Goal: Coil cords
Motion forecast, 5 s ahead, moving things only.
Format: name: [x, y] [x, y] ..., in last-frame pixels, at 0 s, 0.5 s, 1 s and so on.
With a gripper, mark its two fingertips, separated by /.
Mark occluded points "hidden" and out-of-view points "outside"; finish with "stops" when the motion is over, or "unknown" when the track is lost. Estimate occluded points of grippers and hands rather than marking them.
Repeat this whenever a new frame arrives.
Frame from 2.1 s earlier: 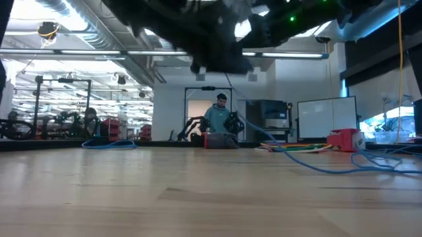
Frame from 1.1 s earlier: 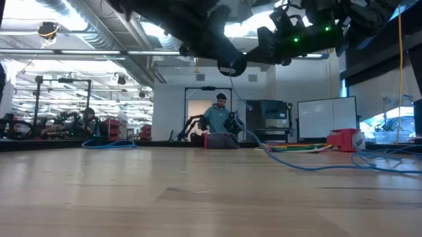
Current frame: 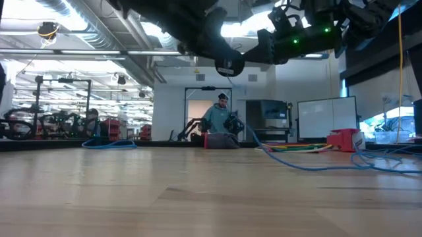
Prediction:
black spool with white labels: [229, 63] [230, 63] [230, 63] [229, 57] [228, 47] [233, 42] [232, 56] [228, 70] [224, 71] [222, 71] [221, 65]
long blue cord: [326, 159] [326, 159] [326, 159] [327, 158] [325, 159] [322, 158] [322, 158] [323, 157] [322, 156] [326, 155] [332, 149]
robot's left gripper: [228, 58]/[233, 57] [224, 67]/[230, 67] [229, 72]/[232, 72] [236, 70]/[236, 70] [225, 92]/[225, 92] [205, 88]/[205, 88] [204, 57]/[204, 57] [225, 48]/[226, 47] [235, 53]/[235, 53] [230, 48]/[236, 42] [231, 31]/[236, 23]
robot's right gripper: [241, 59]/[241, 59] [241, 59]/[241, 59] [241, 59]/[241, 59] [239, 53]/[239, 53] [238, 42]/[238, 42] [248, 36]/[248, 36] [249, 46]/[249, 46] [237, 71]/[237, 71] [235, 75]/[235, 75] stops

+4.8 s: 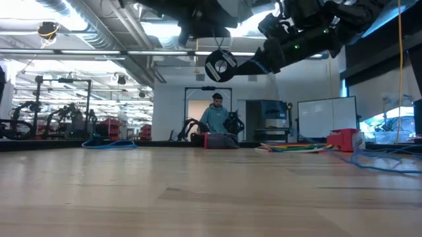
long blue cord: [332, 149] [331, 150] [331, 154] [328, 154] [321, 149] [321, 147] [327, 146] [316, 145] [293, 151] [289, 153] [289, 153]
robot's left gripper: [230, 32]/[235, 26] [235, 30]/[241, 24] [229, 70]/[233, 71] [211, 48]/[214, 47] [191, 48]/[192, 45] [241, 14]/[245, 11] outside [127, 43]/[123, 34] [142, 48]/[145, 50] [208, 62]/[211, 62] [216, 56]/[218, 55]

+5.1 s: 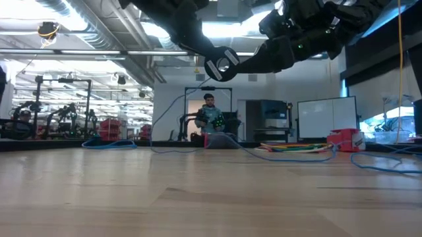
black spool with white labels: [222, 64] [227, 57] [231, 49] [235, 42] [239, 35] [239, 32] [239, 29] [238, 30] [237, 35] [236, 40] [235, 41]
long blue cord: [289, 153] [303, 153] [308, 151] [312, 150] [316, 149] [314, 149] [312, 150] [312, 150] [314, 148] [316, 147] [319, 149]
robot's left gripper: [216, 56]/[217, 56] [220, 49]/[220, 49] [230, 33]/[230, 33] [230, 31]/[230, 31] [230, 31]/[230, 31] [232, 25]/[232, 25] [233, 11]/[233, 11] [229, 26]/[229, 26] [228, 33]/[228, 33] stops
robot's right gripper: [233, 70]/[233, 70] [265, 59]/[264, 62] [262, 81]/[263, 84] [251, 98]/[253, 98] [250, 101]/[252, 101] [249, 88]/[249, 88] [233, 86]/[233, 86] [223, 78]/[223, 78] [223, 52]/[223, 52] [231, 59]/[231, 59] [286, 86]/[283, 85]

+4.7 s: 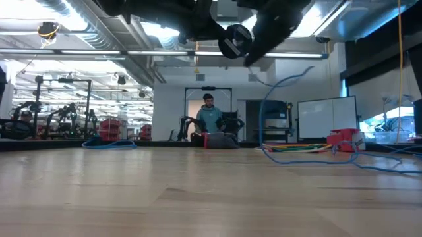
black spool with white labels: [235, 41] [235, 41] [235, 41] [237, 36] [240, 25] [242, 21] [242, 29] [242, 35] [243, 36] [244, 36] [246, 31]
long blue cord: [316, 146] [321, 150] [326, 154] [328, 156] [328, 156] [326, 155] [320, 151] [317, 148] [320, 152] [322, 155] [322, 154]
robot's left gripper: [228, 34]/[228, 34] [228, 36]/[228, 36] [228, 35]/[228, 35] [229, 34]/[229, 34] [230, 28]/[230, 28] [236, 9]/[236, 9] [233, 28]/[233, 28] [233, 31]/[233, 31] [233, 31]/[234, 31] [240, 22]/[241, 22] [242, 13]/[242, 13]
robot's right gripper: [247, 68]/[247, 68] [297, 78]/[295, 76] [266, 70]/[271, 72] [258, 79]/[261, 84] [251, 97]/[252, 97] [237, 80]/[237, 80] [223, 64]/[223, 64] [221, 55]/[221, 55] [259, 98]/[259, 98] [292, 22]/[291, 25] [265, 17]/[263, 21]

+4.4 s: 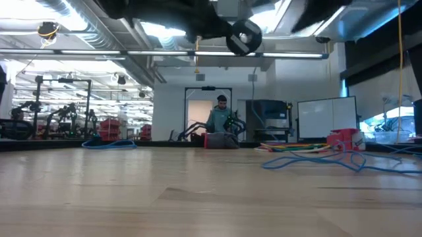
black spool with white labels: [243, 38] [245, 32] [247, 27] [249, 22] [247, 26] [242, 12] [239, 19] [239, 18] [239, 18] [243, 21] [244, 38]
long blue cord: [322, 155] [322, 154] [322, 154] [322, 154] [322, 154] [320, 152] [320, 153] [320, 153] [319, 153] [310, 153] [298, 148]
robot's left gripper: [237, 30]/[237, 30] [242, 11]/[242, 11] [241, 17]/[241, 17] [242, 16]/[242, 16] [226, 33]/[227, 30] [249, 62]/[252, 60] [249, 68]/[249, 66] [253, 56]/[254, 54] [258, 61]/[258, 61] [228, 79]/[228, 79] [206, 50]/[206, 50]
robot's right gripper: [294, 26]/[291, 32] [265, 19]/[264, 24] [268, 15]/[266, 19] [255, 20]/[255, 20] [258, 23]/[258, 23] [249, 12]/[249, 12] [247, 19]/[247, 19] [247, 18]/[247, 18] [247, 17]/[247, 17] [254, 16]/[254, 16] [254, 31]/[254, 31]

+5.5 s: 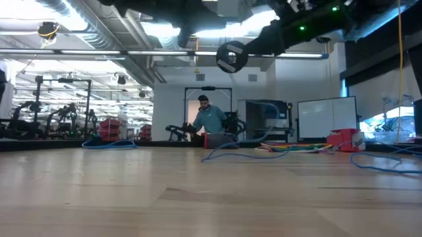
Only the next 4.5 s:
black spool with white labels: [232, 57] [228, 50] [231, 15] hidden [237, 3] [233, 49] [224, 63] hidden hidden hidden
long blue cord: [295, 147] [295, 149] [294, 146] [290, 144] [286, 145] [283, 145] [287, 146] [291, 145] stops
robot's left gripper: [224, 24]/[224, 24] [241, 52]/[241, 52] [241, 53]/[242, 53] [241, 57]/[241, 57] [206, 56]/[206, 56] [195, 23]/[195, 23] [230, 40]/[230, 40] [239, 49]/[239, 49] [238, 62]/[238, 62] [245, 31]/[248, 25]
robot's right gripper: [239, 53]/[239, 53] [232, 45]/[232, 45] [239, 11]/[239, 11] outside [246, 0]/[246, 0] [238, 53]/[238, 53] [228, 51]/[228, 51] [233, 7]/[234, 7] outside outside

